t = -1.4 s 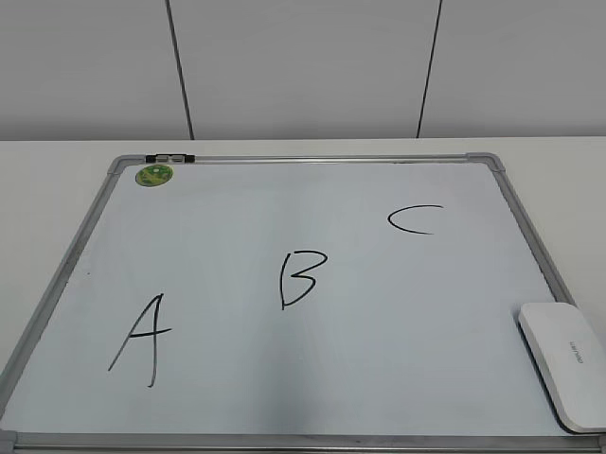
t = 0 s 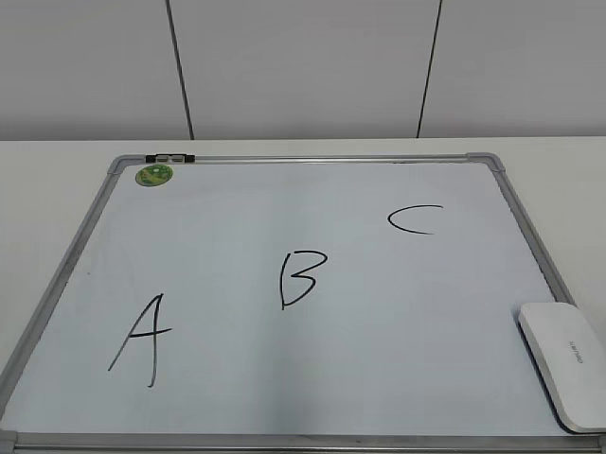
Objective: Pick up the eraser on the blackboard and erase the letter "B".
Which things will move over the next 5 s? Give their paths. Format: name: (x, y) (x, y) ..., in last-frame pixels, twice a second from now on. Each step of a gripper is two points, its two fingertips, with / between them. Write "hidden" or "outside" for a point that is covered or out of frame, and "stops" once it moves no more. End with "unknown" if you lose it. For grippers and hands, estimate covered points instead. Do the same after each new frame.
left gripper: outside outside (5, 243)/(0, 246) (23, 252)/(1, 253) (55, 255)/(18, 257) (66, 262)/(35, 264) (71, 260)/(45, 262) (71, 263)/(49, 266) (71, 268)/(59, 268) stops

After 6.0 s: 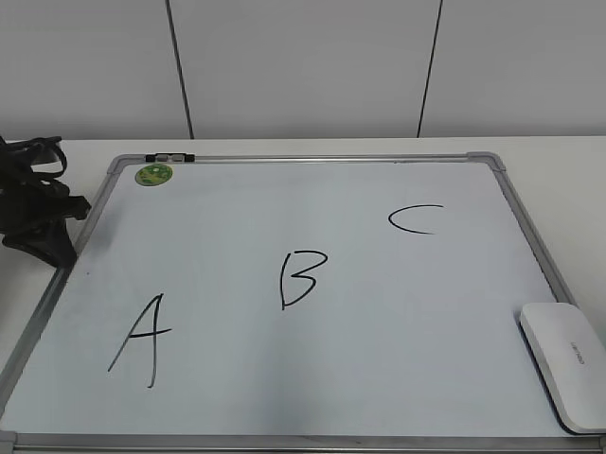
white board eraser: (569, 365) (569, 365) (569, 365) (569, 365) (569, 365) (569, 365) (569, 365) (554, 323) (511, 292) (429, 277) (353, 263)
right gripper: outside outside outside (562, 359)/(604, 351) (547, 364)/(604, 354) (539, 369)/(604, 358) (539, 374)/(604, 360) (522, 333)/(596, 320) (480, 303)/(554, 286) (403, 288)/(464, 264) (331, 273)/(380, 243)

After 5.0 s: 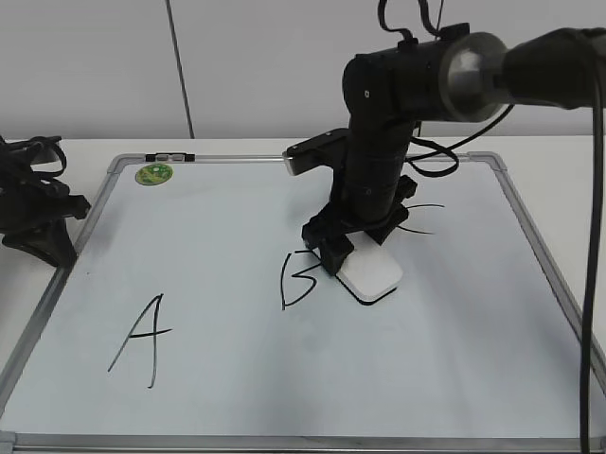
white board eraser: (353, 263) (343, 263) (275, 302) (306, 278) (338, 255) (333, 255) (305, 271) (281, 284) (336, 238) (341, 195) (329, 229)
right gripper: (331, 273)/(381, 243) (321, 274)/(371, 244) (257, 320)/(303, 280) (287, 294)/(333, 258) (318, 269)/(364, 237) (314, 269)/(359, 237) (285, 286)/(332, 251) (261, 301)/(308, 263) (317, 251)/(362, 220) (321, 206)/(368, 176) (309, 240)/(355, 212)

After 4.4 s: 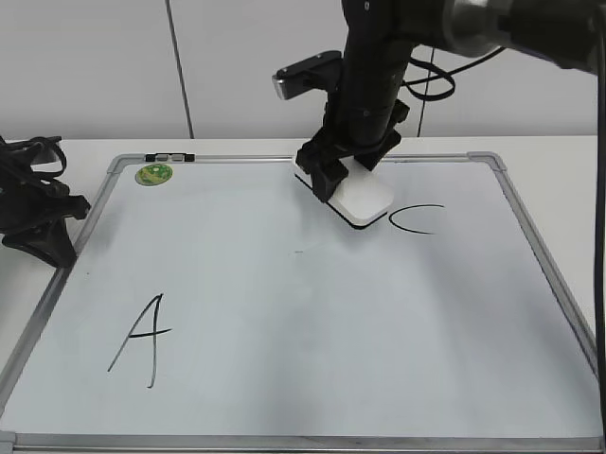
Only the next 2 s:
white board eraser: (344, 188) (331, 222) (305, 247) (262, 264) (238, 273)
right gripper: (323, 200)/(370, 169) (312, 233)/(358, 205) (286, 260)/(331, 229) (243, 280)/(288, 244) (220, 292)/(264, 253)

